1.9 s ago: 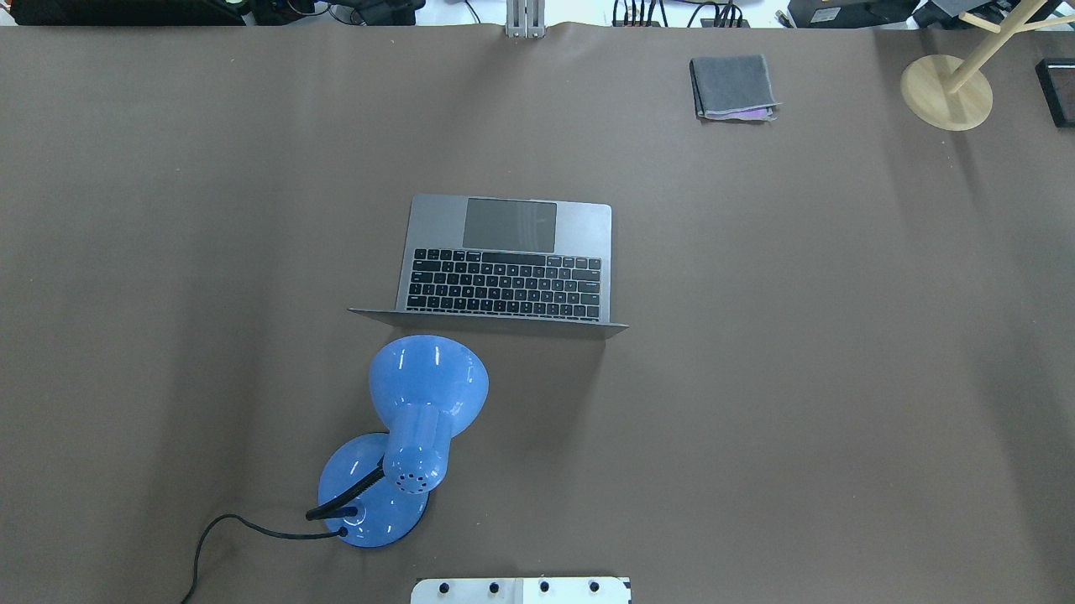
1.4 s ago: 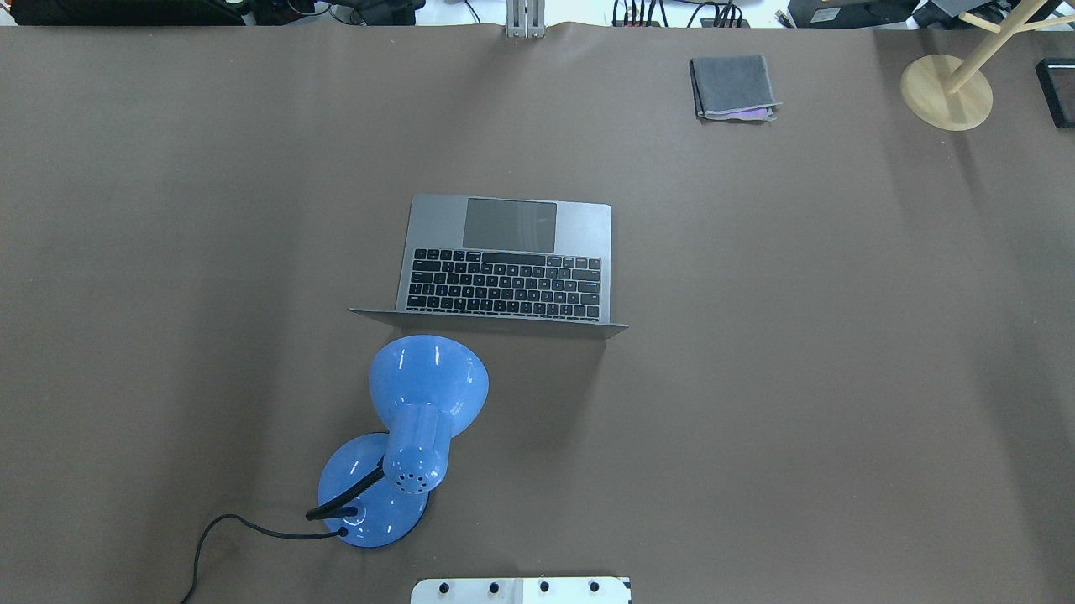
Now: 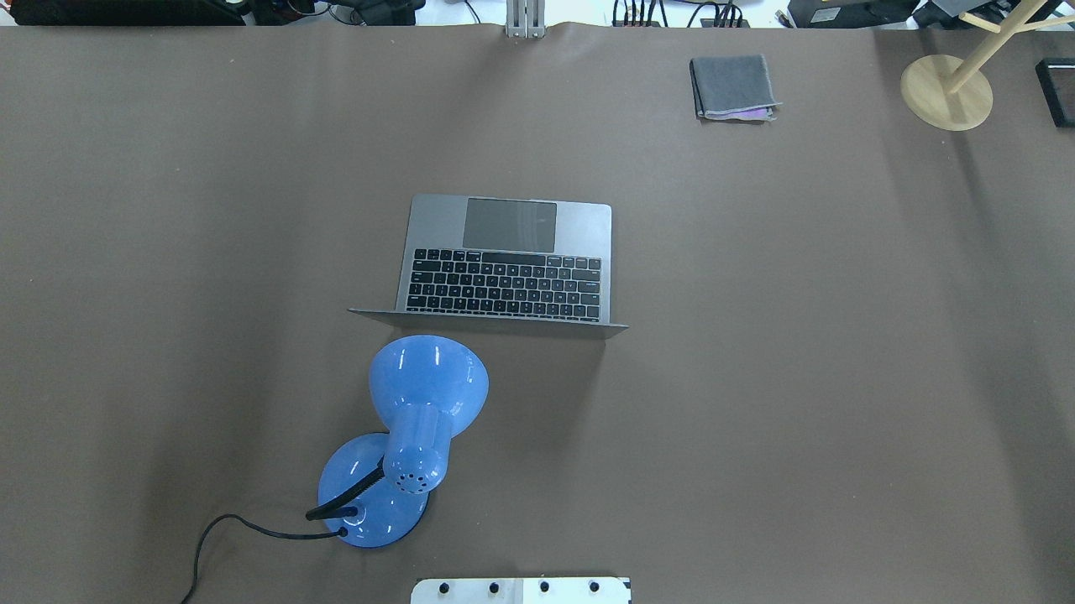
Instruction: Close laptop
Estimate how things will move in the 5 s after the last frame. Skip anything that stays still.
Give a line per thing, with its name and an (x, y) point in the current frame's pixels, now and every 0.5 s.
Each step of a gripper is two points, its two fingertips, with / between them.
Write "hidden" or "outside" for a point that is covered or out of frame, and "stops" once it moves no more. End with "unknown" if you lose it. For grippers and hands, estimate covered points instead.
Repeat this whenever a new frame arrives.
robot's left gripper: outside outside (63, 266)/(88, 293) (169, 327)/(184, 343) (295, 360)/(295, 360) (353, 365)/(353, 365) (381, 360)/(381, 360) (387, 353)/(387, 353) (392, 310)/(392, 310) (398, 257)/(398, 257) (413, 218)/(413, 218)
robot's right gripper: outside (1029, 316)/(1070, 308) (857, 333)/(901, 335) (764, 408)/(783, 409) (680, 419)/(680, 419) (618, 408)/(618, 408) (606, 394)/(606, 394) (605, 352)/(605, 352) (605, 322)/(605, 322) (604, 278)/(604, 278) (611, 243)/(611, 243)

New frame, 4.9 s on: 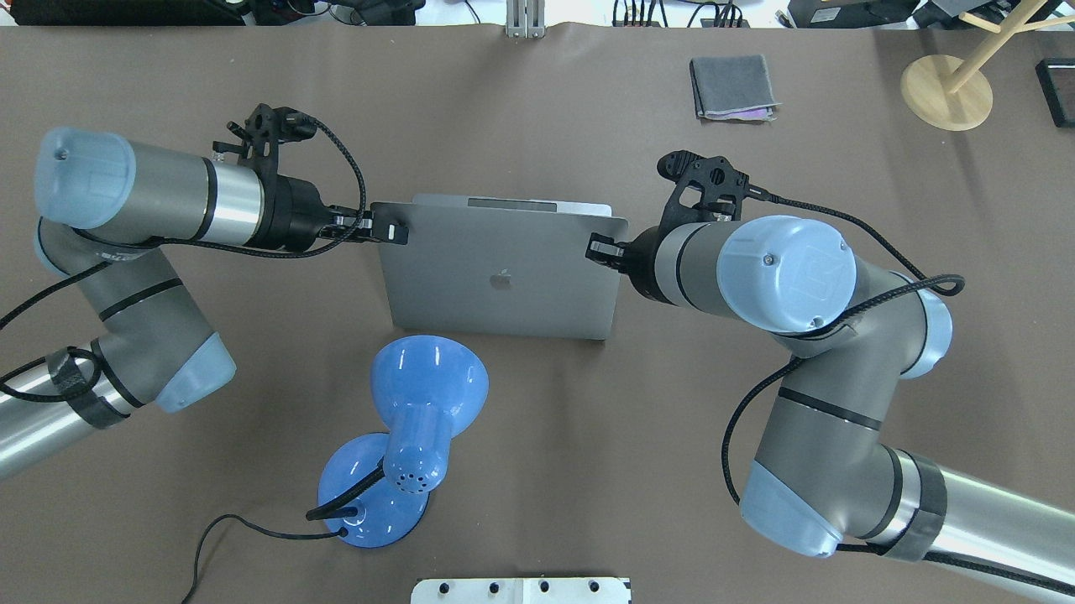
robot's left gripper: (410, 226)/(410, 226) (415, 202)/(415, 202) (407, 209)/(407, 209) (421, 204)/(421, 204) (371, 185)/(382, 185) (185, 151)/(236, 159) outside outside outside outside outside
robot's right gripper: (610, 249)/(610, 249) (600, 230)/(600, 230) (590, 230)/(590, 230) (585, 227)/(585, 227) (604, 224)/(606, 225) (683, 227)/(723, 237) (853, 252)/(928, 251) (1052, 274)/outside outside outside outside

